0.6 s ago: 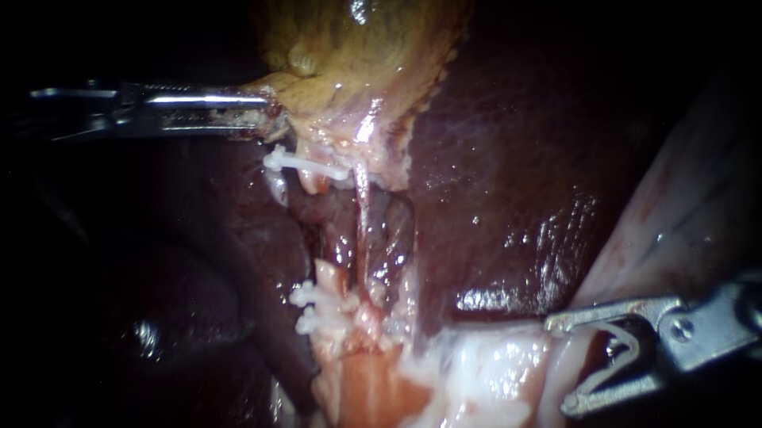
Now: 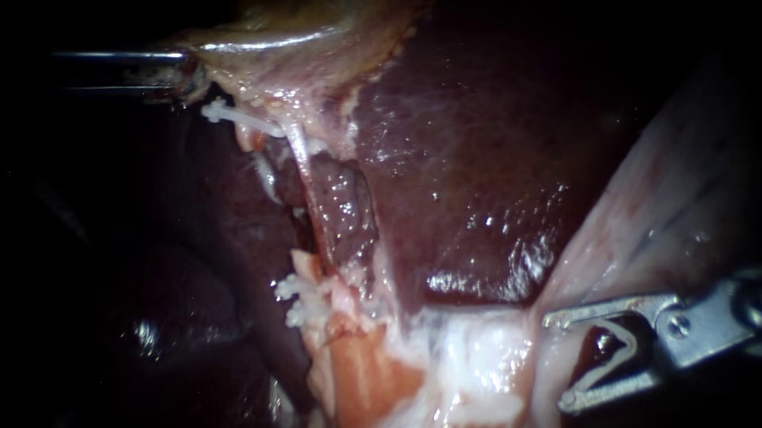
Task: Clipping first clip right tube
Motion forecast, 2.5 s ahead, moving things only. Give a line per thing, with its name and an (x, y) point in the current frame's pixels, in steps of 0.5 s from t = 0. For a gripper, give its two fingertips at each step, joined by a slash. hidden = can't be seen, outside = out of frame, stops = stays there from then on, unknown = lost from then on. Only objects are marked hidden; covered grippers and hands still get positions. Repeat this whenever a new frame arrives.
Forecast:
white surgical clip: (608, 353) (515, 309) (431, 289) (364, 303) (309, 317) (307, 332)
thin pink tube: (313, 206) (312, 206) (309, 209) (301, 213) (296, 218) (297, 229)
right gripper: (544, 320)/(562, 403) (459, 280)/(464, 357) (382, 262)/(379, 334) (314, 278)/(312, 347) (260, 298)/(258, 360) (255, 332)/(258, 369)

